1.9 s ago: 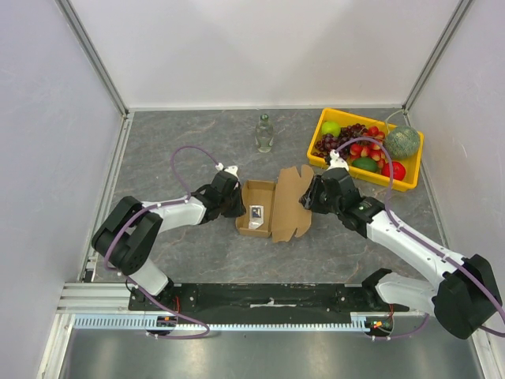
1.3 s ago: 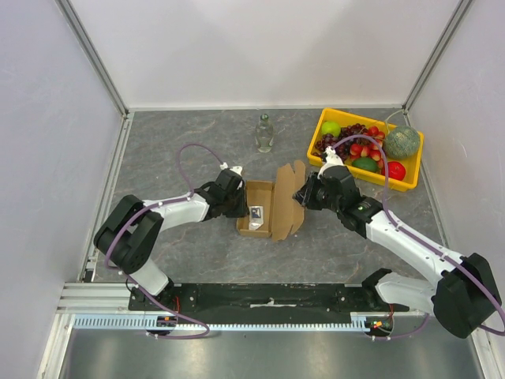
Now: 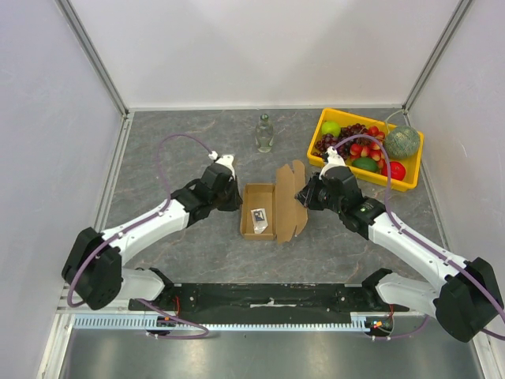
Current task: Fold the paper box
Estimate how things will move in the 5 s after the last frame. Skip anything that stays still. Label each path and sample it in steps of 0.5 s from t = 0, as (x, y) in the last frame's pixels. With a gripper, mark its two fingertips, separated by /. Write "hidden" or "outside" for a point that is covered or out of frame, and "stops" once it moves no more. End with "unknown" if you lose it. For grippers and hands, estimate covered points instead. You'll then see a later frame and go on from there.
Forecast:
brown cardboard box: (275, 207) (275, 208) (276, 208) (281, 208) (283, 202) (283, 208) (281, 211) (279, 212) (281, 215) (284, 211) (283, 211)
small white packet with dark print: (259, 220) (258, 222) (259, 223) (265, 223) (277, 221) (284, 229) (285, 232) (286, 236) (288, 241) (291, 234) (290, 233)
robot's left gripper: (240, 201)/(240, 201) (231, 214)/(231, 214) (244, 224)/(244, 224) (250, 224)/(250, 224) (237, 215)/(237, 215) (227, 192)/(227, 192) (239, 192)/(245, 196) (242, 192)/(247, 197) (246, 190)/(249, 194) (250, 200)/(253, 203) (246, 194)/(251, 200)
robot's right gripper: (297, 196)/(298, 196) (298, 197)/(299, 197) (297, 197)/(297, 197) (296, 196)/(296, 196) (294, 181)/(294, 181) (287, 188)/(287, 188) (284, 191)/(284, 191) stops

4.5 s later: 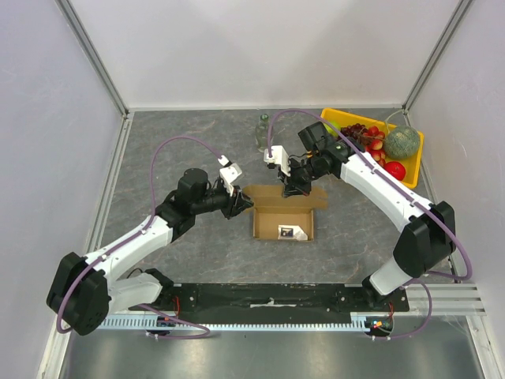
brown cardboard box: (284, 211) (283, 211) (282, 212) (281, 212) (279, 211) (276, 209) (271, 207) (268, 204) (265, 202) stops
small white packet with dark print: (291, 233) (290, 233) (289, 236) (288, 236) (286, 235) (284, 233) (281, 230) (277, 226) (274, 226) stops
robot's left gripper: (250, 200)/(253, 203) (245, 193)/(250, 199) (240, 191)/(247, 197) (245, 202)/(248, 205) (247, 203)/(247, 203) (242, 201)/(242, 201) (240, 200)/(240, 200) (237, 198)/(237, 198) (233, 197)/(233, 197) stops
robot's right gripper: (283, 195)/(283, 195) (283, 194)/(283, 194) (282, 194)/(282, 194) (282, 194)/(282, 194) (280, 195)/(281, 193) (291, 190)/(298, 176) (296, 184)/(307, 172) (293, 189)/(302, 179) (293, 191)/(298, 185) (294, 185)/(294, 185) (289, 187)/(289, 187)

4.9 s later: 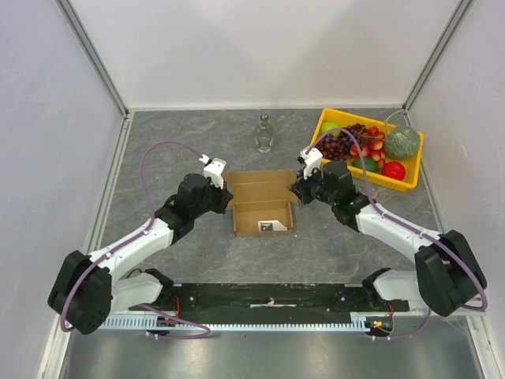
brown cardboard box: (263, 201) (262, 202) (260, 207) (263, 205) (261, 211) (262, 216) (260, 225) (258, 229) (258, 230) (258, 233) (257, 235)
small white packet with dark print: (271, 226) (271, 226) (269, 228) (271, 224) (273, 228) (272, 233) (271, 235) (268, 239) (267, 241) (266, 244) (265, 247)
robot's left gripper: (232, 195)/(232, 195) (233, 196)/(233, 196) (232, 198)/(232, 198) (237, 194)/(237, 194) (236, 201)/(236, 201) (237, 205)/(237, 205) (236, 215)/(236, 215) (233, 223)/(233, 223) (232, 224)/(232, 224) (233, 226)/(233, 226) (233, 229)/(233, 229)
robot's right gripper: (289, 187)/(289, 187) (290, 188)/(290, 188) (288, 194)/(288, 194) (292, 193)/(292, 193) (290, 197)/(290, 197) (291, 205)/(291, 205) (289, 214)/(289, 214) (279, 228)/(291, 226) (276, 245)/(289, 238) (272, 234)/(287, 226) (261, 225)/(273, 220)

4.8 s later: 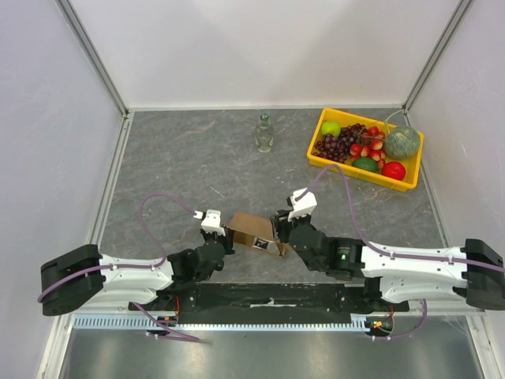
brown cardboard box: (257, 235) (255, 238) (253, 241) (252, 242) (251, 244) (252, 247) stops
small white packet with dark print: (266, 246) (262, 250) (259, 254) hidden hidden hidden hidden hidden hidden hidden hidden
robot's left gripper: (234, 227)/(234, 227) (226, 231)/(236, 233) (229, 245)/(237, 246) (229, 256)/(239, 258) (236, 268)/(241, 270) (251, 287)/(251, 287) (240, 251)/(240, 251) (226, 242)/(228, 243) (223, 225)/(225, 226) (219, 224)/(220, 224) (223, 232)/(223, 232)
robot's right gripper: (270, 215)/(283, 211) (250, 233)/(261, 227) (248, 233)/(259, 227) (247, 234)/(258, 228) (249, 236)/(259, 230) (251, 239)/(260, 234) (255, 240)/(263, 235) (266, 230)/(282, 223) (285, 246)/(301, 242) (279, 247)/(292, 246) (274, 245)/(286, 244)

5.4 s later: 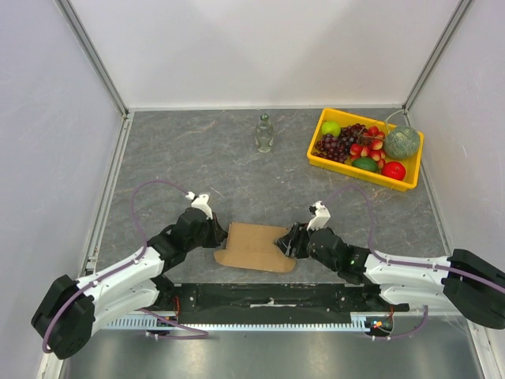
brown cardboard box: (256, 248) (258, 241) (261, 225) (261, 224) (261, 224) (261, 224) (261, 224) stops
robot's left gripper: (227, 234)/(227, 234) (231, 222)/(231, 222) (227, 208)/(228, 207) (240, 232)/(243, 233) (250, 236)/(252, 239) (238, 216)/(243, 217) (233, 227)/(239, 227) (231, 230)/(237, 230) (224, 190)/(230, 190) (225, 209)/(225, 209) (232, 214)/(232, 214)
robot's right gripper: (275, 241)/(287, 240) (278, 224)/(291, 224) (283, 203)/(296, 204) (299, 203)/(316, 202) (297, 208)/(314, 206) (291, 217)/(306, 214) (284, 235)/(296, 233) (281, 241)/(293, 238) (294, 224)/(307, 224) (305, 222)/(305, 222) (292, 220)/(292, 220)

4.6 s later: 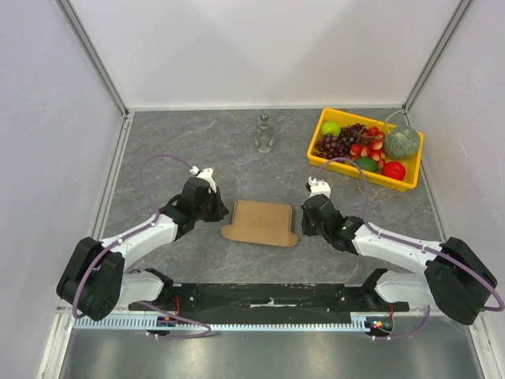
brown cardboard box: (261, 223) (262, 219) (263, 214) (263, 214) (263, 214) (263, 214) (263, 214) (263, 214) (265, 213) stops
robot's left gripper: (227, 211)/(227, 211) (233, 215)/(233, 215) (232, 210)/(232, 210) (217, 205)/(228, 204) (206, 213)/(226, 210) (203, 212)/(224, 209) (213, 219)/(233, 218) (219, 226)/(239, 226) (224, 225)/(243, 226) (229, 222)/(247, 223) (235, 220)/(250, 221)
robot's right gripper: (303, 222)/(303, 222) (292, 219)/(292, 219) (295, 205)/(296, 205) (295, 204)/(312, 199) (298, 207)/(321, 202) (298, 206)/(322, 202) (285, 215)/(306, 209) (279, 221)/(299, 215) stops

